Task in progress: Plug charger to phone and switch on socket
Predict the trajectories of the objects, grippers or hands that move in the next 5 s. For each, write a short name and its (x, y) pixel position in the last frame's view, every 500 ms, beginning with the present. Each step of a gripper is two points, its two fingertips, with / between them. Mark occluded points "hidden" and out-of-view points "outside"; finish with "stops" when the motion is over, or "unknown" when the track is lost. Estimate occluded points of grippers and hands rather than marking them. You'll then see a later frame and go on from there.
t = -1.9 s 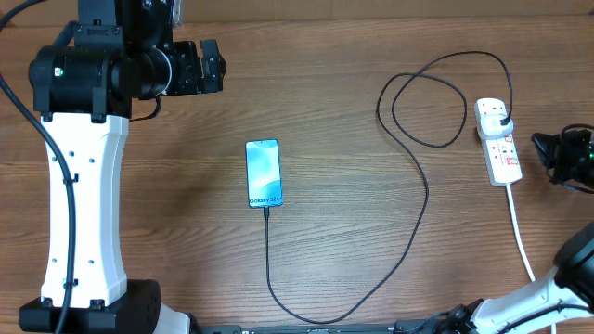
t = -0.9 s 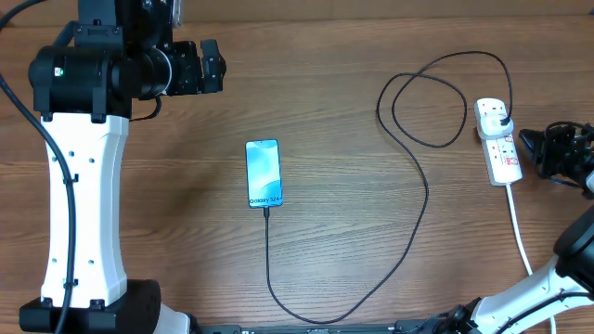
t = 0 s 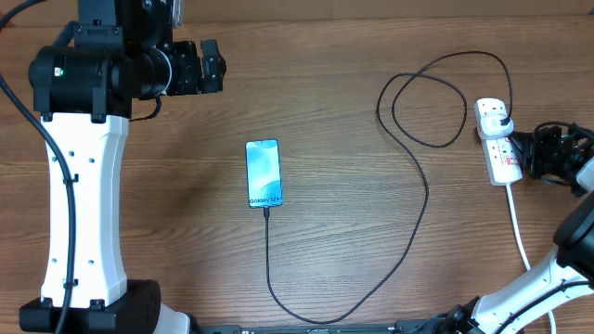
robot's right gripper: (511, 136)/(511, 136) (510, 138)/(510, 138) (504, 140)/(504, 140) (500, 144)/(500, 144) (553, 136)/(553, 136) (504, 147)/(524, 157) (474, 184)/(519, 198) (476, 168)/(525, 174) (438, 162)/(495, 147) (424, 176)/(471, 164) (422, 181)/(466, 176)

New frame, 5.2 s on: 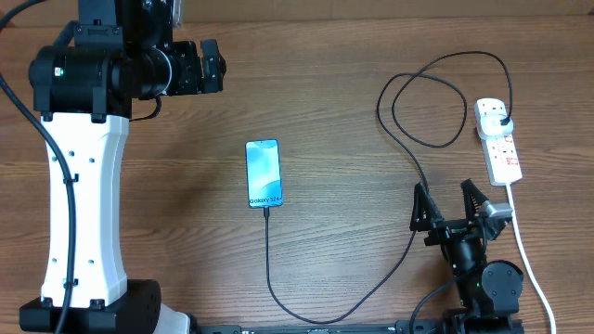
robot's left gripper: (170, 74)/(223, 67) (170, 74)/(223, 67) (170, 74)/(223, 67) (168, 76)/(223, 70) (169, 95)/(226, 99) (176, 139)/(229, 147) (178, 179)/(228, 193) (172, 188)/(222, 202) stops

